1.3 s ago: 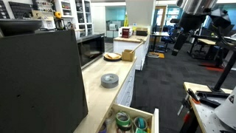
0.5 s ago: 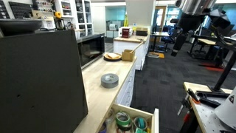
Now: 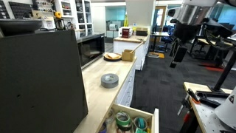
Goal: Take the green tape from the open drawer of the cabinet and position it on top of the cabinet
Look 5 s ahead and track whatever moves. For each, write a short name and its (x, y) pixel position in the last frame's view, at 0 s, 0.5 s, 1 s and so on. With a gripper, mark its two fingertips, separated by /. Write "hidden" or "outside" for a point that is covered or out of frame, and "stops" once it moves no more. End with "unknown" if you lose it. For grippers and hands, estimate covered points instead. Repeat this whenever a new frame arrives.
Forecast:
gripper: (171, 56)/(171, 66) (167, 66)/(171, 79) (148, 71)/(151, 83) (131, 75)/(132, 85) (127, 77)/(128, 87) (128, 83)/(131, 94) (129, 96)/(134, 109) (130, 109)/(138, 125) (131, 117)/outside (127, 112)/(133, 127) (127, 112)/(133, 126)

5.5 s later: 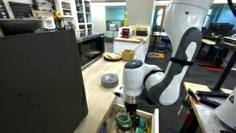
green tape roll: (123, 119) (123, 119) (123, 118) (122, 117) (122, 116) (122, 118) (123, 116) (123, 111) (122, 106) (121, 99) (119, 93)
black tape roll: (124, 124) (124, 124) (124, 124) (123, 122) (123, 120) (123, 121) stops
gripper: (128, 112)/(134, 126) (127, 114)/(132, 128) (125, 115)/(130, 128) (124, 118)/(127, 125) (124, 122)/(125, 123) (125, 123)/(126, 125) (126, 124)/(127, 126) (129, 121)/(130, 123) (127, 112)/(128, 114) (125, 103)/(126, 105) (125, 99)/(126, 101)

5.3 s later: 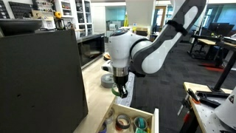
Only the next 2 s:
green tape roll: (118, 90) (112, 89) (104, 91) (100, 93) (100, 93)
gripper: (121, 95)/(122, 97) (113, 94)/(113, 95) (105, 95)/(105, 96) (103, 92)/(104, 98) (101, 86)/(103, 96)

